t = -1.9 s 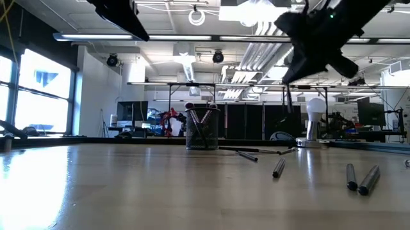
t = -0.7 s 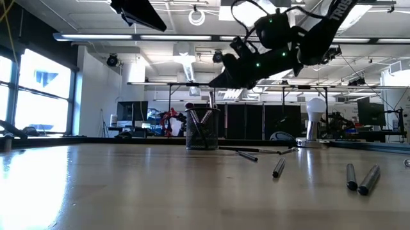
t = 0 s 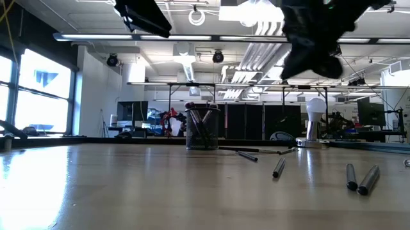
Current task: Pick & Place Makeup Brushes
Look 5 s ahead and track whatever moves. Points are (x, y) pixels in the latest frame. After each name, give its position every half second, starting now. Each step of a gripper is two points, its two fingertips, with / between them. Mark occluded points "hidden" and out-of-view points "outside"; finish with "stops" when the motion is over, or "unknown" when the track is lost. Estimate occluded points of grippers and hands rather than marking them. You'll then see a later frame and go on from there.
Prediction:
black makeup brush with silver ferrule: (247, 156) (247, 156) (247, 156) (247, 156) (247, 156) (247, 156) (240, 155) (223, 154) (219, 154) stops
robot's left gripper: (170, 34)/(172, 28) (206, 49)/(213, 38) (262, 90)/(279, 79) (271, 142)/(292, 135) (269, 156)/(290, 151) (270, 157)/(285, 153) (269, 158)/(284, 155) (237, 132)/(250, 129) (218, 77)/(218, 77) (135, 80)/(135, 80) (111, 74)/(111, 74)
robot's right gripper: (281, 77)/(282, 78) (372, 108)/(372, 108) outside outside outside outside outside outside (375, 99)/(375, 99) (324, 92)/(324, 92) (378, 122)/(387, 122)

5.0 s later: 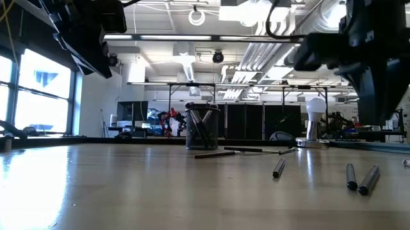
long thin black makeup brush: (408, 164) (408, 164) (408, 164) (408, 164) (408, 163) (362, 132) (272, 84) (224, 82) (208, 106) (203, 119) (201, 120)
robot's left gripper: (111, 74)/(111, 74) (110, 75)/(110, 75) (110, 75)/(110, 75) (110, 75)/(110, 75) (110, 75)/(110, 75) (110, 74)/(110, 74) (142, 69)/(142, 69) (152, 71)/(152, 71) (159, 63)/(159, 63) (157, 66)/(159, 60) (158, 52)/(159, 45)
robot's right gripper: (378, 122)/(387, 122) (402, 171)/outside (392, 174)/(402, 174) (388, 173)/(397, 173) (386, 173)/(396, 173) (339, 148)/(340, 148) (259, 35)/(260, 35) (219, 39)/(219, 39) (208, 74)/(209, 75) (234, 56)/(237, 61) (272, 96)/(272, 96)

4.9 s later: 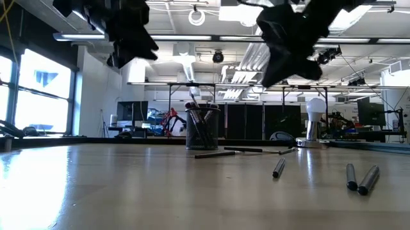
slim black makeup brush: (351, 176) (351, 176) (351, 176) (351, 176) (352, 176) (352, 177) (342, 170) (296, 114) hidden hidden hidden
black makeup brush with pointed tip: (370, 180) (370, 180) (370, 180) (370, 180) (370, 180) (371, 180) (379, 175) (365, 172) (361, 172) stops
robot's left gripper: (157, 58)/(158, 50) (146, 61)/(146, 59) (138, 69)/(138, 69) (117, 76)/(117, 76) (112, 76)/(111, 76) (111, 77)/(111, 76) (112, 77)/(112, 76) (130, 68)/(130, 67) (199, 6)/outside outside outside
robot's right gripper: (262, 85)/(263, 87) (279, 113)/(280, 114) (261, 70)/(261, 70) (306, 102)/(309, 102) (337, 155)/(354, 154) (341, 174)/(353, 173) (327, 164)/(327, 164) (268, 93)/(268, 93) outside outside outside

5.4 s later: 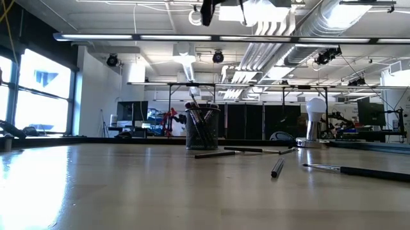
slim black makeup brush: (242, 5) (211, 49) (201, 80) (202, 119) (202, 125) stops
robot's left gripper: outside (225, 47)/(225, 46) (212, 74)/(212, 74) (213, 101)/(215, 99) (213, 54)/(216, 49) (139, 93)/(139, 93) (101, 64)/(101, 64) (87, 60)/(87, 60) (85, 59)/(85, 59) (86, 58)/(86, 58) (90, 54)/(90, 54)
robot's right gripper: outside (275, 17)/(282, 20) (272, 43)/(281, 49) (268, 42)/(277, 50) (272, 44)/(279, 52) (276, 50)/(281, 55) (256, 47)/(256, 47) (306, 100)/(308, 100) (295, 138)/(300, 137) (300, 164)/(305, 161) (315, 194)/(317, 192)

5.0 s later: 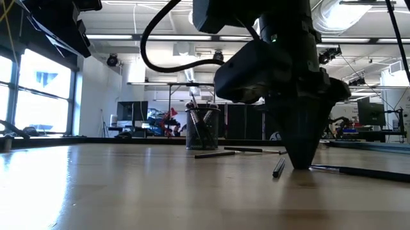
black makeup brush with pointed tip: (361, 172) (356, 126) (236, 8) hidden hidden (192, 14) (203, 55) (216, 85) (212, 112) (208, 121) (208, 121)
robot's left gripper: (90, 54)/(90, 54) (98, 46)/(98, 46) (161, 2)/outside outside outside (198, 17)/(199, 16) (211, 64)/(212, 63) (219, 88)/(220, 88) (214, 91)/(221, 88) (205, 41)/(206, 41) (149, 79)/(149, 79)
robot's right gripper: (315, 194)/(317, 192) (293, 119)/(293, 119) outside outside outside outside (300, 22)/(305, 26) (338, 47)/(342, 51) (322, 20)/(327, 26) (314, 20)/(320, 27) (261, 18)/(261, 18)

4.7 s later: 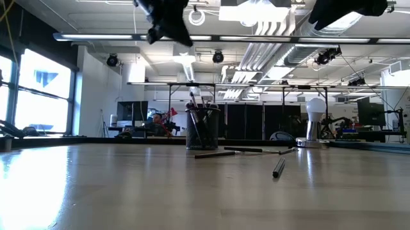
slim black makeup brush: (279, 167) (279, 167) (279, 167) (279, 167) (280, 167) (262, 158) (194, 20) hidden hidden hidden (199, 32)
robot's left gripper: (193, 46)/(193, 46) (128, 69)/(128, 69) (103, 56)/(103, 56) (96, 57)/(96, 57) (96, 57)/(96, 57) (101, 54)/(101, 54) (151, 28)/(144, 11) outside outside (198, 17)/(198, 16) (210, 44)/(210, 44)
robot's right gripper: (311, 23)/(316, 29) (222, 38)/(222, 38) (251, 108)/(252, 108) (282, 153)/(297, 151) (277, 169)/(287, 169) (256, 143)/(256, 143) outside outside outside outside (260, 43)/(267, 48)

